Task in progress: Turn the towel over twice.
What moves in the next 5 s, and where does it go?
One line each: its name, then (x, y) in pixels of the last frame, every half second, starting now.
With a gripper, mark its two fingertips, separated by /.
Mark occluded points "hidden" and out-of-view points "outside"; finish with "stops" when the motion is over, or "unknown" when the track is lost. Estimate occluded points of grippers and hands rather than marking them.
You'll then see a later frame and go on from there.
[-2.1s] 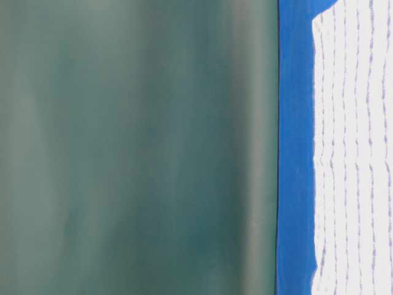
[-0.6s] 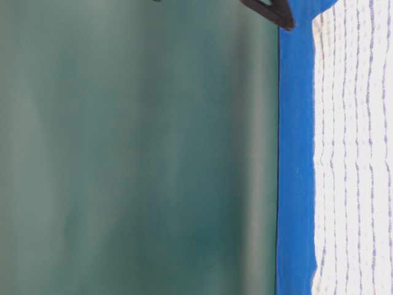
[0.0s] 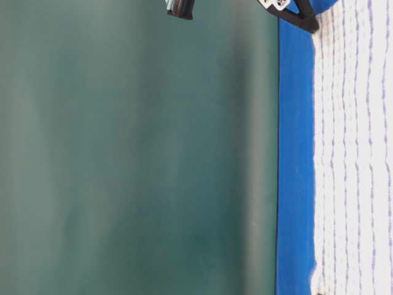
blue-striped white towel: (357, 151) (350, 151) (315, 154) (286, 154) (257, 155) (264, 155) (329, 154) (355, 154) stops
right gripper: (314, 32)/(317, 28) (301, 34)/(304, 30) (236, 41)/(238, 38) (205, 29)/(208, 26) (175, 17)/(178, 14) (157, 9)/(160, 6) outside outside outside outside outside
left gripper: outside (300, 288)/(305, 291) (222, 278)/(226, 283) outside outside outside outside outside outside outside outside

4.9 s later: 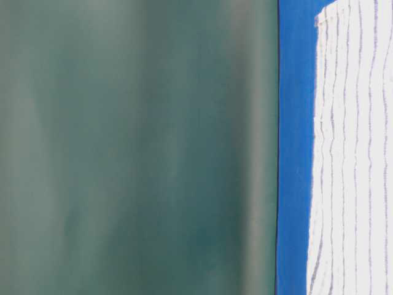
blue-striped white towel: (357, 154) (357, 154) (357, 154) (357, 154) (356, 154) (355, 154) (326, 155) (278, 156) (239, 160) (233, 159) (279, 150)
right gripper: outside outside (247, 16)/(252, 11) (298, 27)/(303, 21) (322, 29)/(327, 24) (318, 30)/(322, 26) (274, 36)/(278, 32) (204, 45)/(208, 41) (149, 46)/(153, 42) (148, 29)/(153, 25) (178, 13)/(182, 9)
left gripper: outside outside outside outside (318, 279)/(324, 285) (312, 277)/(317, 283) (268, 271)/(273, 276) (199, 263)/(204, 267) (141, 262)/(147, 265) (118, 267)/(124, 270) outside

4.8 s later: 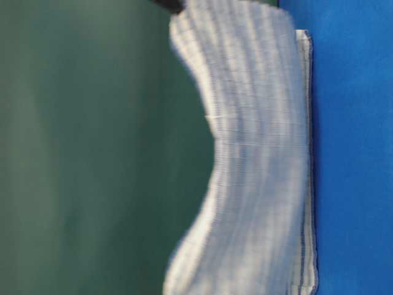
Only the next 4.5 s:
blue-striped white towel: (249, 151) (331, 149) (344, 150) (356, 151) stops

